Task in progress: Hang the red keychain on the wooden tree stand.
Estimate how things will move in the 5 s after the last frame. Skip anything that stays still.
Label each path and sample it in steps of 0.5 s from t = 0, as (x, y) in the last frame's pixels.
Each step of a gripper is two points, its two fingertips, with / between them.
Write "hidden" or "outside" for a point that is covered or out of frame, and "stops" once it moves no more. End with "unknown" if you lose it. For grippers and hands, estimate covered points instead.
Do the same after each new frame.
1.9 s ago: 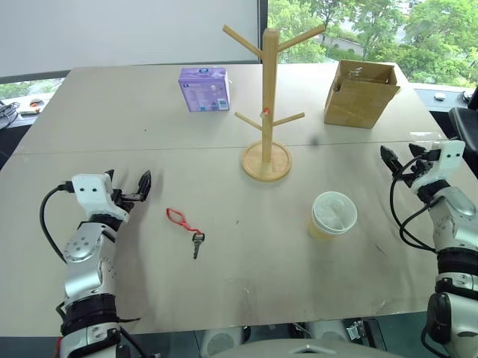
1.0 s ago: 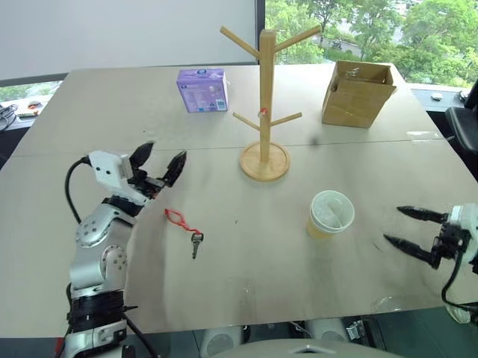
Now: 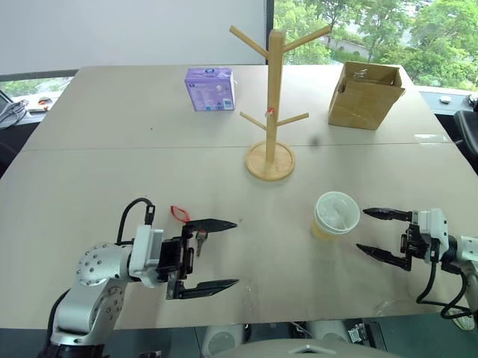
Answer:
stacked yellow paper cups: (335, 215) (336, 214) (335, 214) (340, 197) (353, 157) (399, 121) (415, 127) (417, 135) (413, 127) (410, 130) (408, 137)
left gripper: (238, 225)/(239, 280) (239, 225)/(241, 278) (239, 227)/(242, 279) (238, 223)/(244, 272) (236, 213)/(247, 257) (238, 190)/(260, 223) (243, 178)/(268, 204) stops
right gripper: (356, 244)/(362, 210) (339, 242)/(347, 209) (322, 237)/(331, 205) (317, 217)/(330, 189) (326, 171)/(343, 151) (374, 132)/(398, 120) (396, 136)/(420, 127) (399, 139)/(423, 132) (396, 121)/(422, 116) (392, 125)/(418, 120) (386, 136)/(414, 129)

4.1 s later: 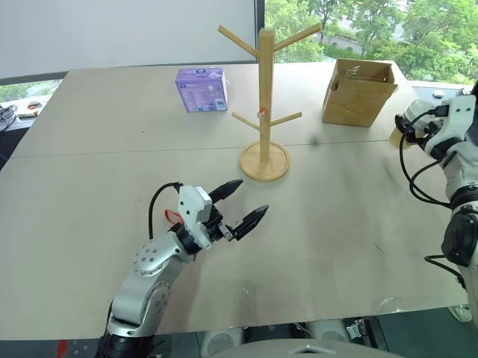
stacked yellow paper cups: (412, 125) (410, 132) (407, 139) (408, 140) (405, 142) (403, 144) (401, 146) (407, 149) stops
left gripper: (243, 180)/(269, 205) (243, 179)/(268, 205) (243, 179)/(268, 204) (244, 179)/(268, 204) (245, 178)/(270, 204) (246, 177)/(270, 203) (246, 178)/(270, 204) (186, 201)/(219, 201) (161, 221)/(199, 212) (167, 222)/(204, 214) (169, 225)/(206, 218)
right gripper: (396, 116)/(421, 112) (391, 128)/(417, 122) (385, 139)/(413, 131) (387, 141)/(415, 133) (382, 147)/(411, 137) (381, 159)/(410, 147) (389, 188)/(413, 175) (360, 203)/(364, 234) (354, 201)/(353, 241) (355, 203)/(355, 244) (354, 204)/(355, 245)

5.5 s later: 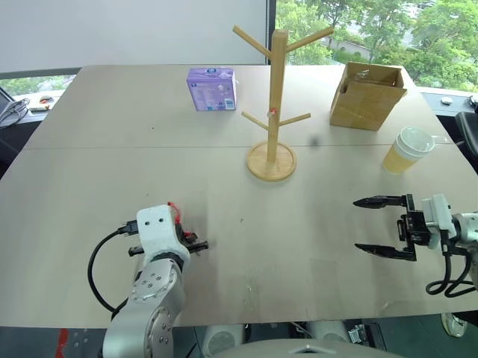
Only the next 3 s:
red keychain with keys: (181, 227) (186, 198) (214, 173) (243, 148) (265, 128) (274, 131) (273, 131)
left gripper: (176, 225)/(180, 224) (186, 197)/(191, 196) (213, 173)/(218, 174) (240, 149)/(245, 151) (261, 130)/(266, 133) (258, 121)/(279, 133) (206, 143)/(239, 147)
right gripper: (353, 203)/(354, 245) (353, 195)/(354, 236) (358, 183)/(363, 193) (363, 170)/(372, 150) (367, 159)/(379, 116) (365, 161)/(377, 120) (361, 145)/(389, 129)

